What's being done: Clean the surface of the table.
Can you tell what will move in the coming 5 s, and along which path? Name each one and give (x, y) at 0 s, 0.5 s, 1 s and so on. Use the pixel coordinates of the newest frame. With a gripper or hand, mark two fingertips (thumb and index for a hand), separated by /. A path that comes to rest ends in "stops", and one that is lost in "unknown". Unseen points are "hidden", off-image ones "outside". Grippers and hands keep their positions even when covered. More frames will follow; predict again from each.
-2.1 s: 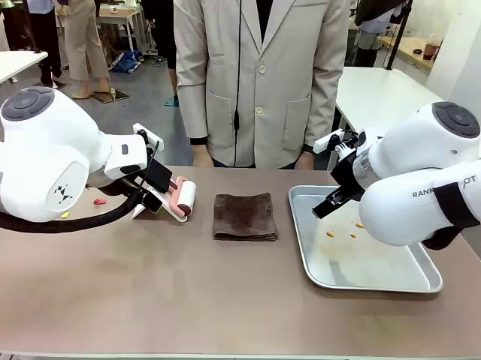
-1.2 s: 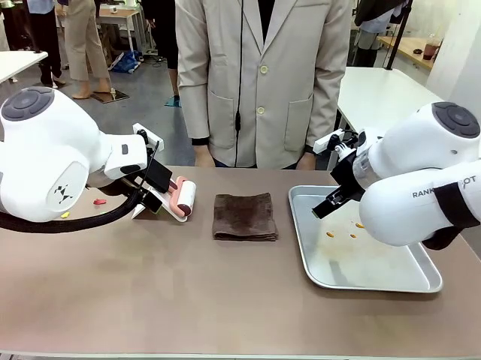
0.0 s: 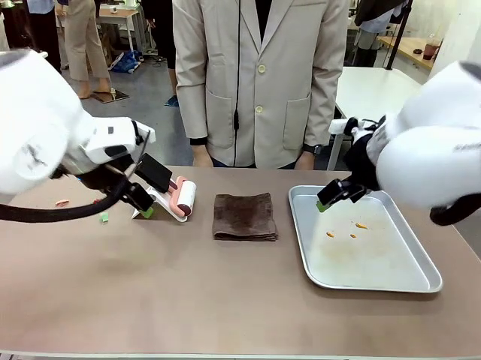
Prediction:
robot's left gripper: (149, 215)/(121, 200) (106, 156)/(79, 157) (15, 136)/(13, 155) outside outside outside outside/(1, 147) (73, 118)/(65, 138) (108, 139)/(94, 154) (111, 145)/(97, 159) (111, 145)/(97, 160)
robot's right gripper: (349, 200)/(319, 207) (376, 177)/(348, 164) (454, 160)/(448, 125) outside outside outside outside/(476, 134) (369, 183)/(342, 165) (317, 193)/(284, 187) (295, 198)/(262, 186) (295, 197)/(262, 184)

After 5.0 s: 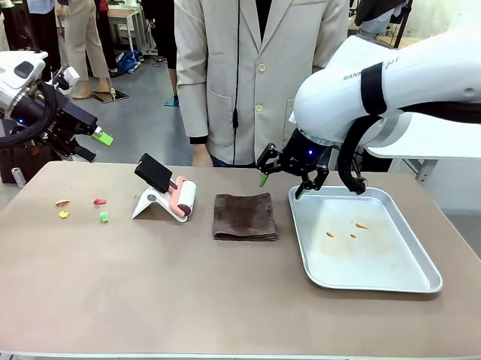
robot's left gripper: (111, 145)/(97, 160) (133, 148)/(116, 163) (149, 154)/(129, 172) (159, 159)/(140, 178) (160, 158)/(141, 178) (160, 158)/(141, 178) (160, 159)/(142, 178) (158, 168)/(152, 174) (157, 169)/(153, 174) (157, 170)/(153, 174) (156, 166)/(152, 170)
robot's right gripper: (295, 197)/(262, 184) (296, 196)/(265, 184) (280, 198)/(250, 187) (280, 200)/(251, 191) (280, 212)/(250, 207) (279, 218)/(248, 214) (277, 218)/(247, 214) (267, 219)/(256, 218) (262, 217)/(258, 217) (260, 217)/(258, 216) (257, 214)/(255, 214)

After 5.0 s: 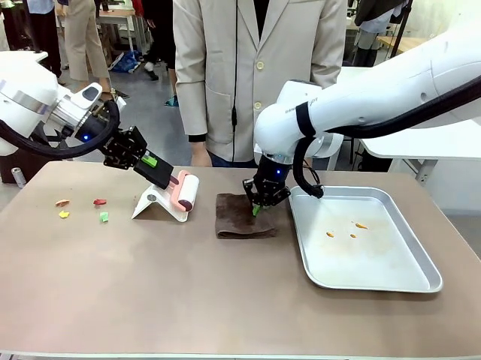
pink lint roller with black handle: (169, 181) (162, 160) (107, 150) (18, 147) (0, 156) stops
brown cloth: (245, 216) (249, 198) (272, 192) (332, 193) (428, 155) (465, 193) (462, 194) stops
hand on the right: outside (294, 168)/(301, 175) outside (293, 167)/(300, 174) (292, 166)/(298, 173) (291, 166)/(298, 173) (291, 167)/(298, 174) (296, 162)/(310, 173) (302, 157)/(322, 173) (307, 151)/(334, 173) (308, 154)/(335, 175)
robot's left gripper: (156, 166)/(152, 170) (147, 148)/(144, 153) (89, 133)/(89, 141) outside outside outside outside stops
robot's right gripper: (257, 214)/(255, 214) (248, 186)/(247, 184) (270, 181)/(269, 179) (332, 174)/(332, 171) (437, 132)/(439, 129) outside stops

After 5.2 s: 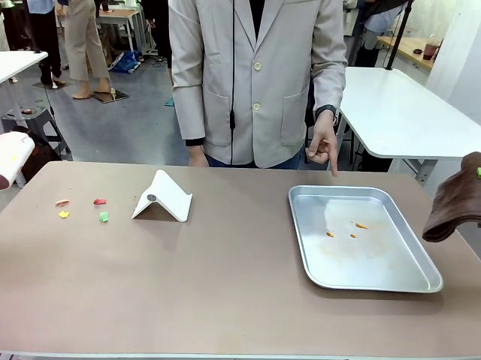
brown cloth: (459, 197) (445, 206) (431, 215) (413, 215) (400, 218) (387, 222) (378, 224) (365, 224) (347, 224) (330, 232) (328, 234)
hand on the left: (208, 168)/(202, 175) (208, 168)/(202, 175) (207, 168)/(201, 175) (207, 168)/(201, 175) (206, 168)/(200, 175) (205, 168)/(199, 175) (200, 168)/(194, 176) (192, 171)/(186, 179) (183, 176)/(177, 184) (184, 172)/(178, 180) (195, 168)/(189, 175)
hand on the right: (309, 155)/(335, 175) (308, 155)/(334, 175) (307, 155)/(333, 175) (306, 155)/(331, 175) (305, 154)/(331, 175) (305, 154)/(330, 174) (292, 150)/(303, 162) (281, 153)/(281, 159) (286, 170)/(292, 178) (286, 168)/(290, 176) (281, 167)/(287, 175)
robot's right gripper: (478, 177)/(479, 174) (444, 190)/(443, 188) (431, 198)/(429, 196) (412, 199)/(410, 198) (399, 201)/(397, 200) (380, 211)/(378, 211) (364, 217)/(362, 217) (349, 217)/(347, 216) (329, 220)/(327, 219) (310, 231)/(309, 230) (309, 233)/(308, 232)

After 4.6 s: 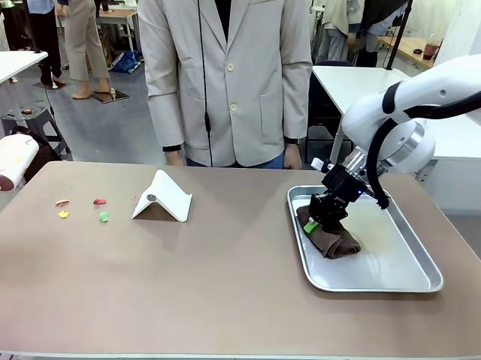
brown cloth: (327, 234) (328, 234) (347, 235) (366, 235) (376, 230) (373, 214) (378, 181) (426, 169) (465, 162) (467, 168) (467, 168)
hand on the left: (184, 171)/(178, 178) (198, 167)/(192, 175) (206, 166)/(200, 174) (213, 166)/(207, 173) (212, 166)/(206, 173) (211, 165)/(205, 172) (210, 165)/(204, 171) (210, 166)/(204, 173) (210, 168)/(204, 175) (209, 168)/(203, 175) (204, 167)/(198, 175)
hand on the right: (286, 166)/(290, 175) (280, 167)/(286, 175) (287, 168)/(293, 175) (293, 168)/(299, 175) (293, 168)/(299, 175) (292, 168)/(298, 175) (292, 168)/(298, 176) (293, 169)/(299, 176) (294, 170)/(300, 178) (296, 172)/(302, 179) (300, 171)/(306, 178)
robot's right gripper: (308, 232)/(307, 231) (310, 233)/(308, 232) (328, 233)/(326, 232) (357, 236)/(355, 235) (370, 227)/(369, 226) (366, 206)/(365, 204) (375, 160)/(376, 158) (429, 142)/(431, 139) outside outside outside

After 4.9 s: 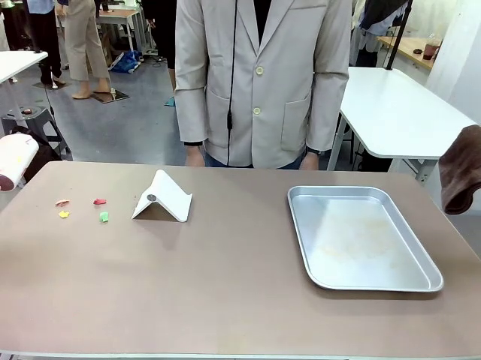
pink lint roller with black handle: (0, 160) (0, 160) (0, 160) (0, 161) (6, 184) (11, 191) (14, 195) (17, 197) (33, 195) (49, 193) (66, 190)
yellow paper scrap: (64, 214) (64, 214) (64, 214) (64, 214) (64, 214) (64, 214) (64, 214) (65, 214) (70, 209) (76, 204) (88, 200)
orange paper scrap: (62, 202) (62, 202) (62, 202) (62, 202) (62, 202) (62, 202) (62, 202) (64, 201) (72, 195) (81, 189) (94, 185)
robot's left gripper: outside outside outside outside outside outside outside outside outside (19, 183)/(16, 190) (45, 181)/(42, 187)

